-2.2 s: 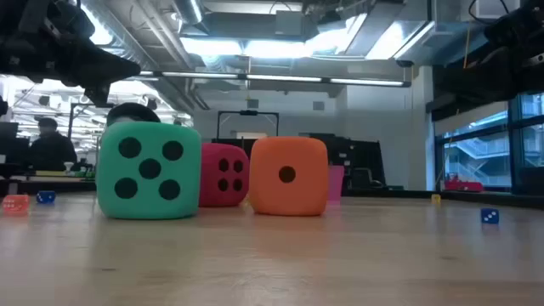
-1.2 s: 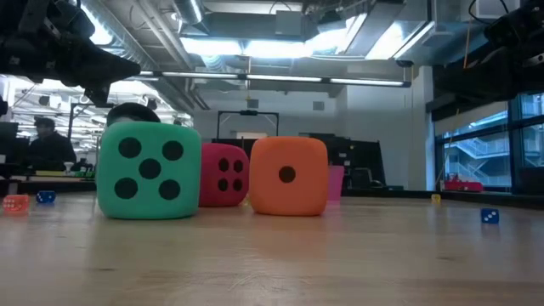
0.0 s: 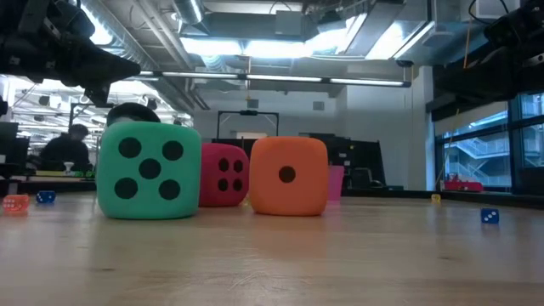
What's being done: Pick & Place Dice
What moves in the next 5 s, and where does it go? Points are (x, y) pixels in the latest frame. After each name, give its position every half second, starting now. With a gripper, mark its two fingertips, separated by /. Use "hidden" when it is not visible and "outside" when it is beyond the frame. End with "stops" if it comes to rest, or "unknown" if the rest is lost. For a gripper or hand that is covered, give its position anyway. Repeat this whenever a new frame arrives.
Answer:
robot's right gripper: (438, 82)/(435, 84) (438, 82)/(435, 84) (438, 82)/(435, 84) (438, 82)/(436, 84) (438, 82)/(435, 84) (440, 23)/(438, 27) (436, 21)/(434, 25) (415, 21)/(414, 24) (334, 48)/(334, 49) (322, 36)/(322, 37) (346, 55)/(348, 56)

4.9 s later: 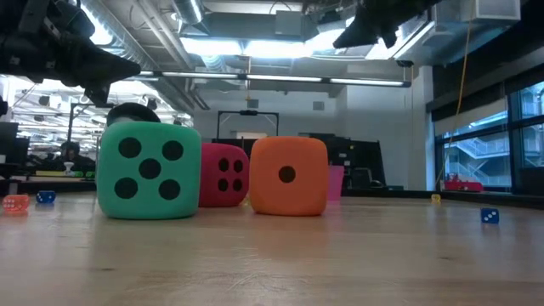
robot's left gripper: (142, 74)/(141, 73) (144, 40)/(144, 39) (150, 44)/(149, 42) (153, 53)/(151, 49) (153, 48)/(151, 43) (153, 48)/(151, 43) (157, 53)/(155, 48) (161, 55)/(159, 50) (160, 52)/(157, 46) (160, 56)/(157, 52) (162, 60)/(160, 56)
robot's right gripper: (337, 48)/(338, 49) (378, 109)/(380, 109) (405, 149)/(410, 149) (417, 155)/(435, 152) (423, 180)/(439, 176) (416, 180)/(433, 179) (420, 180)/(439, 179) (419, 178)/(440, 177) (391, 167)/(409, 168) (379, 70)/(395, 71) (369, 38)/(380, 38)

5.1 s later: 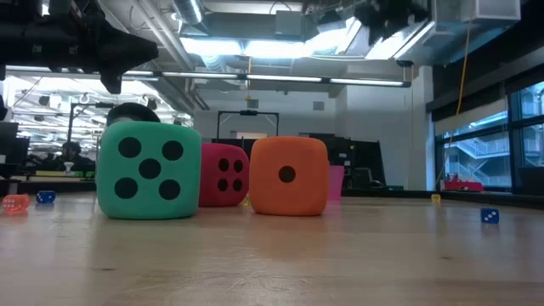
robot's right gripper: (374, 55)/(384, 53) (401, 116)/(412, 116) (427, 156)/(438, 153) (401, 162)/(412, 162) (423, 183)/(436, 182) (424, 185)/(438, 184) (431, 188)/(446, 185) (423, 194)/(438, 192) (427, 192)/(440, 188) (432, 193)/(443, 190) (428, 195)/(439, 193)

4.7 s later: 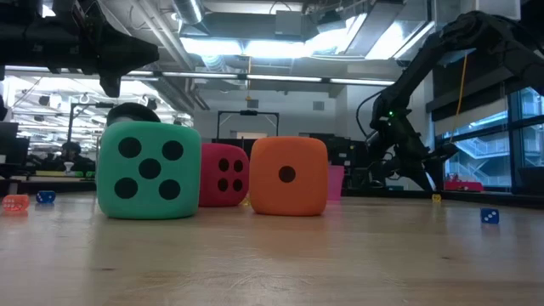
small yellow die: (436, 198) (437, 198) (437, 198) (437, 198) (437, 198) (433, 198) (419, 198) (411, 197) stops
robot's right gripper: (432, 194)/(442, 191) (426, 199)/(437, 198) (446, 189)/(456, 185) (441, 185)/(450, 180) (451, 190)/(452, 189) (441, 197)/(441, 197) (423, 200)/(423, 200) (401, 166)/(403, 166) (382, 160)/(397, 160) (397, 187)/(413, 185) (403, 193)/(417, 191)

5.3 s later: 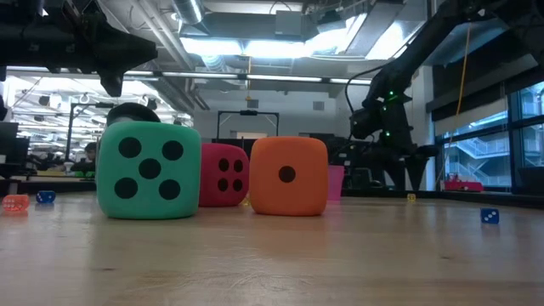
small yellow die: (411, 197) (411, 197) (411, 197) (410, 197) (408, 196) (387, 176) (339, 128) (291, 80) (276, 69) (271, 53) (266, 43)
robot's left gripper: (161, 61)/(159, 56) (161, 60)/(159, 55) (160, 60)/(159, 55) (160, 60)/(159, 55) (160, 60)/(159, 55) (161, 56)/(159, 50) (163, 47)/(162, 42) (193, 66)/(194, 62) (237, 72)/(237, 66) (249, 58)/(247, 50) (253, 60)/(250, 44)
robot's right gripper: (402, 193)/(415, 191) (409, 198)/(422, 196) (404, 200)/(417, 199) (404, 200)/(414, 199) (408, 200)/(411, 199) (390, 177)/(393, 177) (346, 92)/(348, 95) (287, 68)/(288, 71) (278, 81)/(279, 80) (269, 54)/(270, 52) (264, 43)/(265, 42)

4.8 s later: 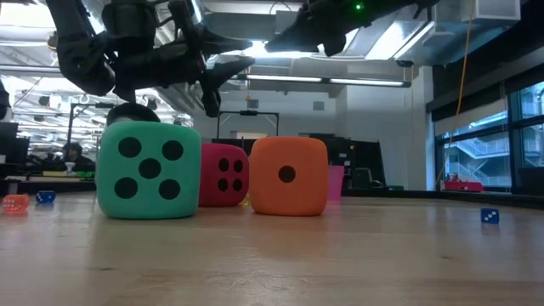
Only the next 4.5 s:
small yellow die: (267, 45) (265, 41) (264, 39) (264, 38) (265, 36) (265, 35) (256, 55) (253, 85) (266, 122) hidden
robot's left gripper: (251, 63)/(249, 50) (267, 50)/(263, 33) (270, 49)/(267, 33) (269, 47)/(268, 39) (269, 45)/(268, 39) (268, 40)/(267, 36) (255, 56)/(255, 53) (246, 90)/(246, 89) (258, 120)/(259, 120) (260, 155)/(261, 154)
robot's right gripper: (267, 49)/(267, 48) (263, 44)/(264, 43) (263, 45)/(264, 44) (264, 45)/(264, 44) (264, 40)/(265, 38) (278, 22)/(284, 17) (333, 0)/(339, 7) (335, 36)/(342, 46) (341, 62)/(351, 74) (342, 63)/(352, 77)

